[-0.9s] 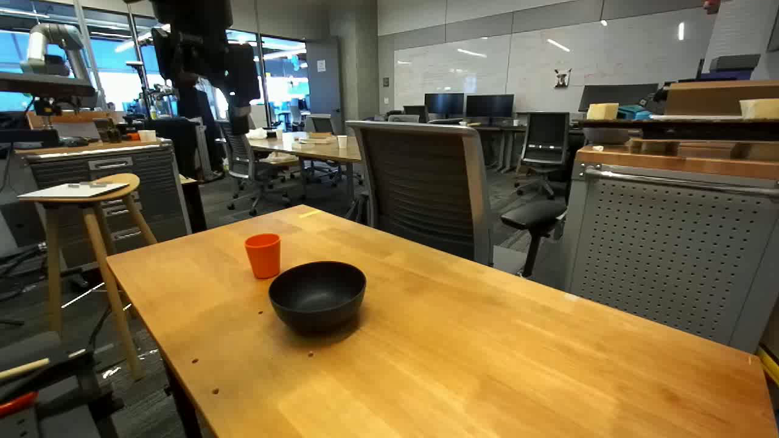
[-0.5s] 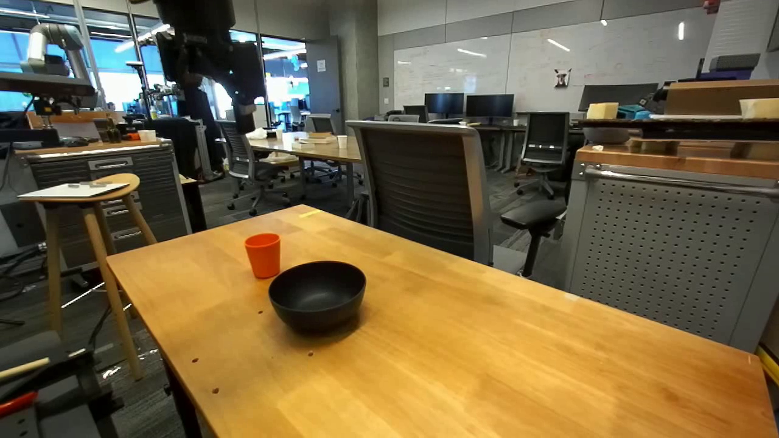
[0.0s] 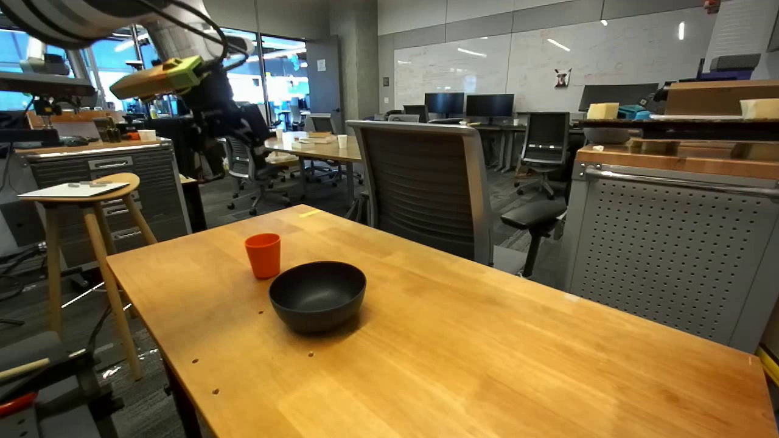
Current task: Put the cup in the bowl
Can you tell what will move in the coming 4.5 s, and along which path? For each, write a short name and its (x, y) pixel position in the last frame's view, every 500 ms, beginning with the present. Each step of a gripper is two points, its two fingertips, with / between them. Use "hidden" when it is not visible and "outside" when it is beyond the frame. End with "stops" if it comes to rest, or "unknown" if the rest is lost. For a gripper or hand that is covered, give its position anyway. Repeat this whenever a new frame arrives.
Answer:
orange plastic cup: (263, 255) (263, 255) (263, 255) (274, 253) (293, 234) (308, 221) (303, 250) (298, 279) (307, 286) (307, 287)
gripper: (262, 167)/(222, 173) (277, 202)/(241, 214) (299, 226)/(268, 237) (304, 247)/(292, 251) (281, 242)/(279, 243) (332, 201)/(331, 202) (329, 265)/(327, 265) (308, 278)/(306, 277) (323, 265)/(301, 258) (308, 206)/(268, 202)

